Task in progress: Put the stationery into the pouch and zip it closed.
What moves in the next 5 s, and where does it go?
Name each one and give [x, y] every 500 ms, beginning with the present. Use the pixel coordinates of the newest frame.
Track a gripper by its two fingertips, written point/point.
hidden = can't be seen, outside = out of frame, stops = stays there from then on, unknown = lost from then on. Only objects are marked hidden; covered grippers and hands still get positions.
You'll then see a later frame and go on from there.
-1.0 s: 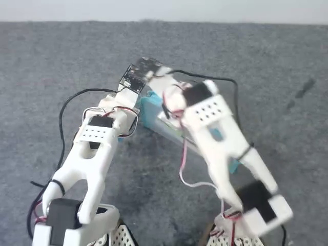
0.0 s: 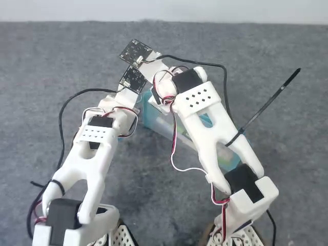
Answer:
clear pouch with blue trim: [186, 126] [185, 126] [184, 126] [185, 125] [186, 125] [185, 124] [181, 121] [177, 117] [174, 118] [172, 122] [172, 122]
left gripper: [128, 114]/[132, 115] [129, 114]/[132, 116] [129, 114]/[133, 116] [129, 114]/[132, 116] [129, 114]/[132, 116] [127, 113]/[131, 115] [124, 110]/[128, 112] [120, 107]/[124, 109] [117, 105]/[126, 106] [112, 104]/[136, 105] [84, 85]/[124, 84]
right gripper: [146, 98]/[149, 95] [154, 97]/[158, 94] [163, 96]/[166, 93] [154, 96]/[157, 93] [149, 95]/[152, 92] [157, 94]/[161, 92] [180, 92]/[185, 88] [204, 89]/[210, 85] [221, 96]/[227, 93] [231, 116]/[235, 114] [231, 143]/[235, 140]

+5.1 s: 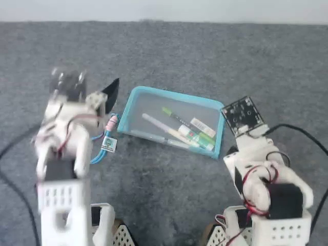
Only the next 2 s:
left gripper: [78, 80]/[119, 78] [73, 99]/[116, 101] [81, 117]/[121, 120] [88, 135]/[125, 139] [95, 152]/[130, 157]
right gripper: [230, 149]/[234, 147] [229, 162]/[233, 160] [240, 162]/[244, 161] [251, 162]/[255, 161] [262, 162]/[266, 161]

